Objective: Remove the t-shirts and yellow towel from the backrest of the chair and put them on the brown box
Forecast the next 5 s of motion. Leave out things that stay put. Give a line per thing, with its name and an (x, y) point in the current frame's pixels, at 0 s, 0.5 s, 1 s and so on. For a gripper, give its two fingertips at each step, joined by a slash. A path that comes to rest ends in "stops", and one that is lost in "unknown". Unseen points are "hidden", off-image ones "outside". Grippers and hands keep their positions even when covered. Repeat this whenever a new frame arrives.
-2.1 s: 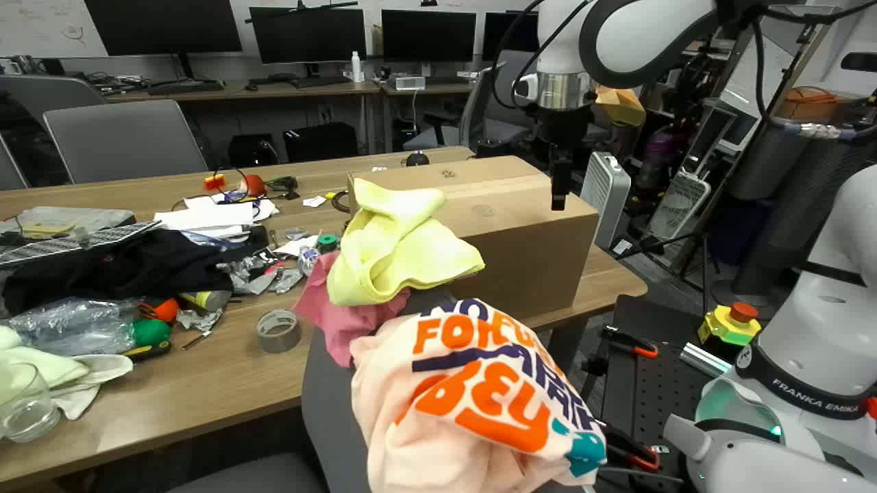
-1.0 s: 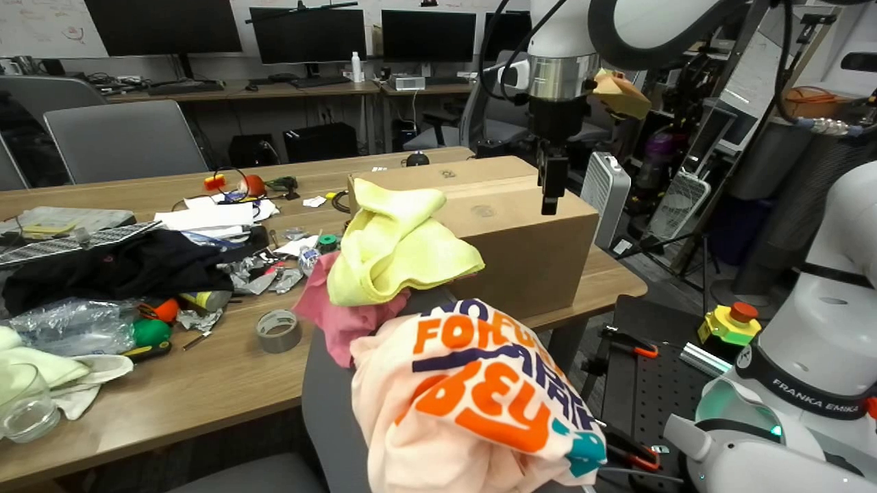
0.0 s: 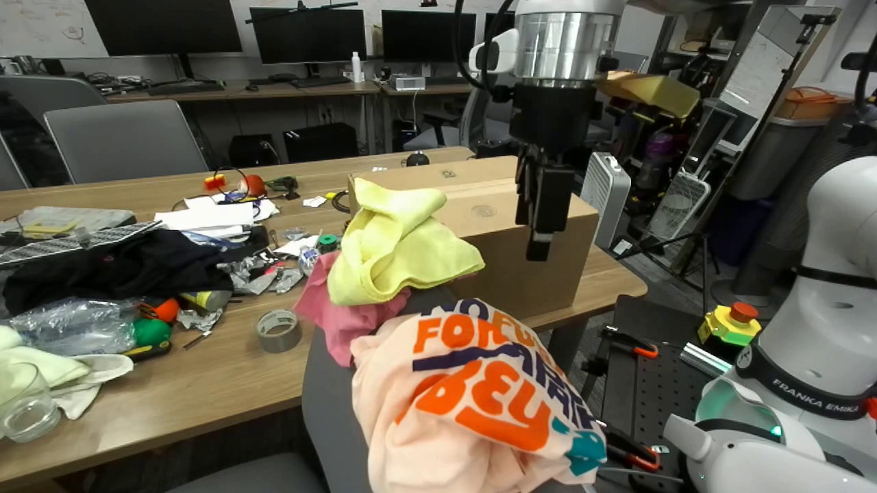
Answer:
peach printed t-shirt: (473, 403) (473, 403) (473, 403) (473, 403) (473, 403) (473, 409) (470, 410) (464, 408) (462, 399) (474, 342) (513, 232)
gripper: (523, 224)/(536, 258) (509, 242)/(516, 278) (508, 278)/(516, 330) (504, 288)/(513, 349) (500, 301)/(511, 368) (495, 333)/(506, 410) (486, 344)/(495, 404) (481, 354)/(483, 368) (480, 346)/(481, 352) (485, 289)/(487, 296) (538, 146)/(540, 153)

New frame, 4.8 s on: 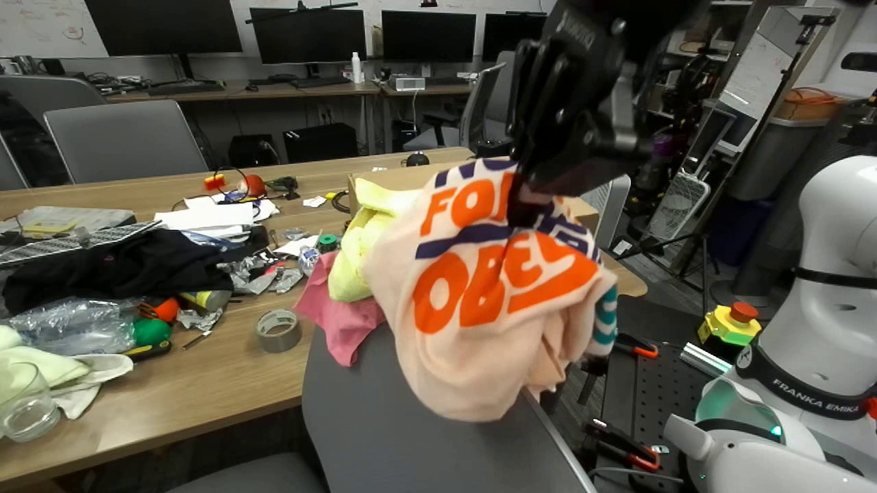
peach printed t-shirt: (488, 283) (552, 155) (555, 89) (541, 76) (536, 71) (508, 69) (496, 116) (485, 161) (485, 176) stops
gripper: (508, 212)/(510, 218) (584, 42)/(587, 47) outside (550, 7)/(548, 11) (540, 12)/(538, 15) (504, 5)/(502, 7) outside outside/(490, 1) outside/(474, 9) (488, 7)/(464, 45) (480, 54)/(477, 93)

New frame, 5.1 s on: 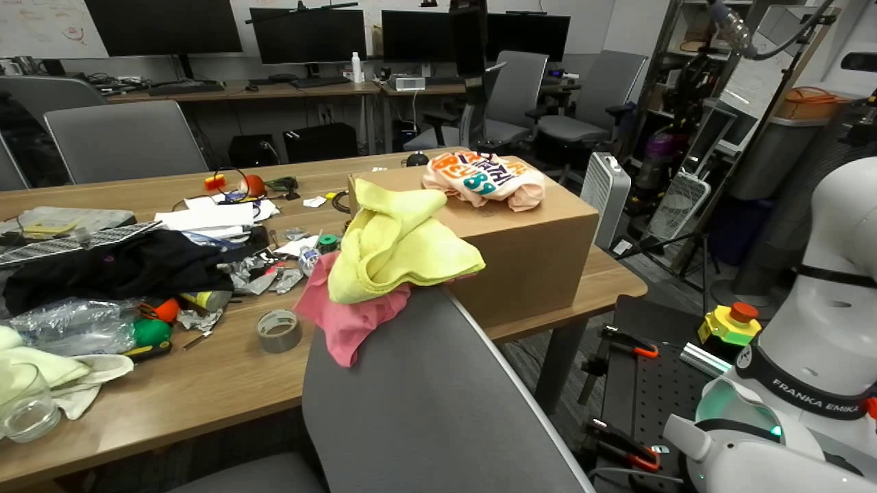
yellow towel: (397, 246) (397, 246) (397, 246) (397, 246) (397, 246) (397, 246) (396, 243) (393, 237) (396, 220) (401, 197) (400, 185)
pink t-shirt: (364, 299) (364, 299) (364, 299) (364, 299) (364, 299) (364, 299) (366, 297) (368, 293) (370, 284) (373, 271) (373, 267)
gripper: (478, 62)/(478, 100) (435, 144)/(457, 189) (405, 193)/(430, 246) (403, 199)/(426, 251) (402, 202)/(423, 253) (397, 209)/(415, 258) (400, 223)/(409, 250) (402, 230)/(405, 240) (405, 212)/(407, 222) (415, 190)/(415, 200) (414, 178)/(415, 188)

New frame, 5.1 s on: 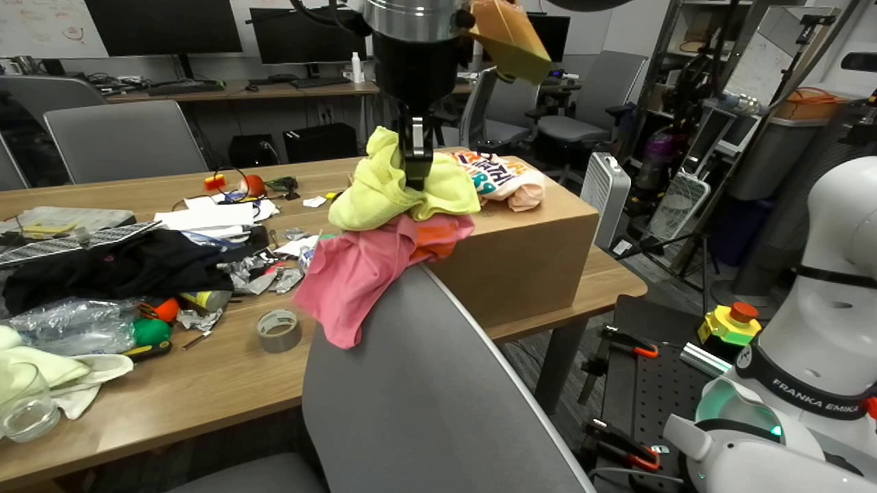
yellow towel: (400, 182) (391, 162) (398, 103) (405, 41) (422, 5) (460, 0) (502, 0) (517, 9) (505, 126) (502, 162) (502, 162)
pink t-shirt: (373, 266) (373, 253) (383, 198) (394, 141) (408, 81) (445, 63) (486, 52) (504, 62) (504, 172) (503, 189) (503, 189)
gripper: (412, 175)/(413, 185) (404, 153)/(405, 165) (413, 94)/(412, 105) (423, 30)/(420, 41) outside outside outside outside outside (542, 18)/(512, 40) (557, 85)/(549, 112)

